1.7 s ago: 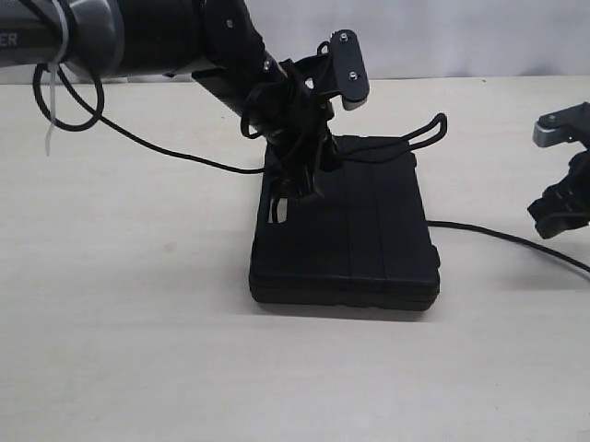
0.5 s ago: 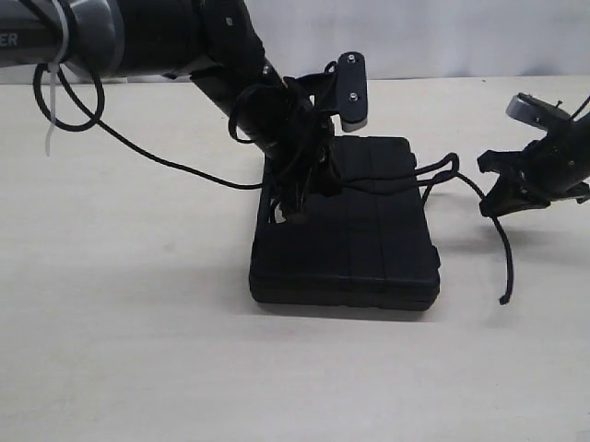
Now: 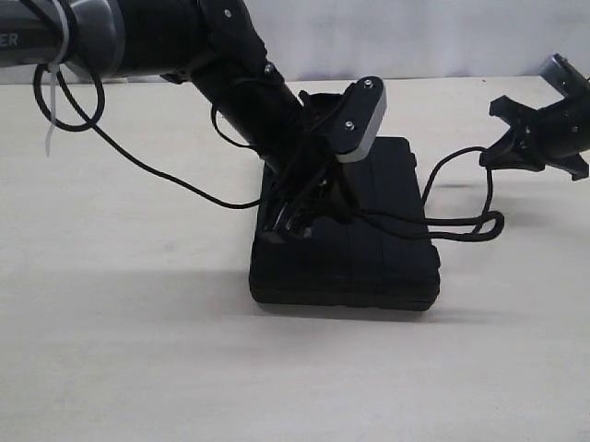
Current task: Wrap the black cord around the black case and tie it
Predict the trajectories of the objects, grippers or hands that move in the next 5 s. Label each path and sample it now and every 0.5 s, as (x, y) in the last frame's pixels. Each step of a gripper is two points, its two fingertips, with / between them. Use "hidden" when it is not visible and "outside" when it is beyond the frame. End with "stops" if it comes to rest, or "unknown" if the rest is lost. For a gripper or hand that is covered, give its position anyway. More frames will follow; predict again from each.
black cord: (433, 207) (430, 202) (427, 200) (424, 200) (421, 201) (421, 213) (420, 205) (416, 204) (413, 199) (410, 193) (404, 175)
robot's left gripper: (353, 214)/(348, 224) (357, 211)/(353, 221) (353, 213)/(349, 223) (350, 211)/(347, 221) (346, 204)/(344, 214) (336, 238)/(332, 248) (341, 217)/(338, 227) (337, 207)/(335, 216) (338, 201)/(337, 210) (328, 198)/(326, 208) (337, 149)/(338, 158)
robot's right gripper: (478, 162)/(481, 164) (450, 143)/(452, 145) (440, 149)/(442, 151) (435, 148)/(437, 150) (434, 149)/(436, 151) (434, 149)/(436, 151) (428, 134)/(430, 137) (428, 134)/(430, 137) (428, 133)/(430, 136) (426, 126)/(427, 129) (416, 139)/(418, 142)

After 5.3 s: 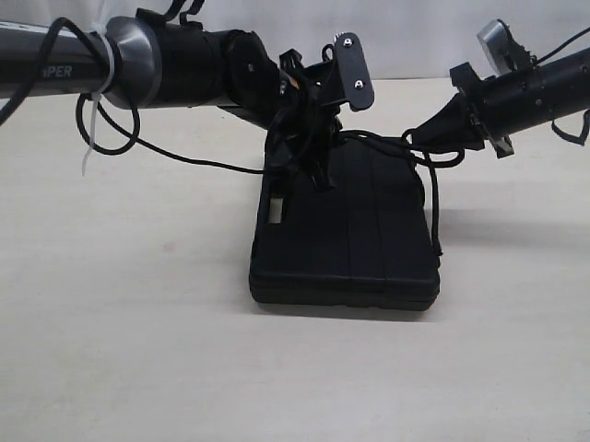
black cord: (401, 166) (411, 167) (425, 155) (429, 149) (431, 147) (431, 147) (430, 148) (430, 149) (430, 156) (423, 174) (422, 172)
robot's left gripper: (339, 135)/(342, 144) (335, 142)/(337, 151) (335, 134)/(338, 143) (335, 129)/(339, 138) (334, 134)/(338, 142) (334, 134)/(338, 142) (334, 134)/(338, 142) (333, 138)/(337, 147) (327, 171)/(328, 180) (317, 172)/(317, 182) (317, 163)/(316, 182)
robot's right gripper: (410, 144)/(412, 146) (406, 137)/(414, 147) (407, 113)/(424, 133) (416, 97)/(435, 117) (431, 66)/(451, 84) (481, 156)/(514, 145) (485, 164)/(519, 144) (506, 160)/(510, 158) (565, 119)/(570, 117) (577, 123)/(582, 121) (587, 111)/outside

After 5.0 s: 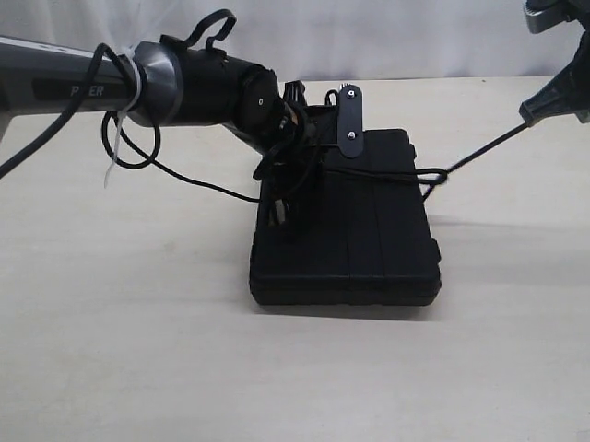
black cord: (422, 172) (424, 182) (424, 182) (424, 180) (421, 184) (421, 187) (423, 189) (424, 191) (425, 195) stops
robot's left gripper: (317, 163)/(316, 182) (311, 135)/(312, 173) (353, 162)/(354, 199) (317, 178)/(316, 184) (315, 168)/(316, 178) (311, 160)/(313, 183) (311, 159)/(313, 182) (311, 159)/(313, 182) (311, 159)/(313, 182) (311, 159)/(313, 182) (312, 148)/(314, 172)
robot's right gripper: (587, 111)/outside (588, 110)/outside (585, 111)/outside outside outside outside outside (568, 219)/outside outside outside outside

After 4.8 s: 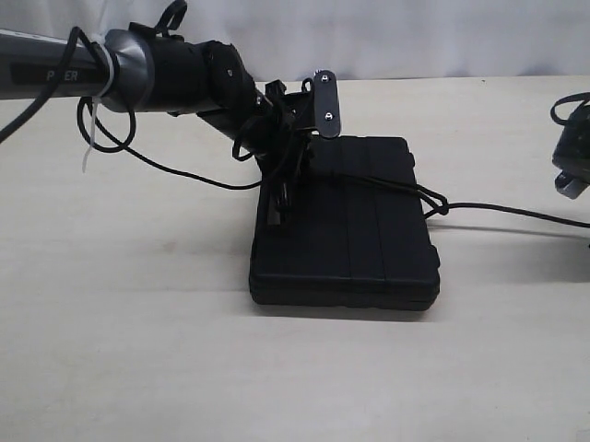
robot's left gripper: (311, 159)/(313, 182) (310, 117)/(317, 139) (257, 145)/(257, 145) (135, 53)/(135, 53) outside stops
robot's right gripper: outside (573, 195)/outside (489, 110)/(492, 109) (458, 13)/(462, 12) outside outside stops

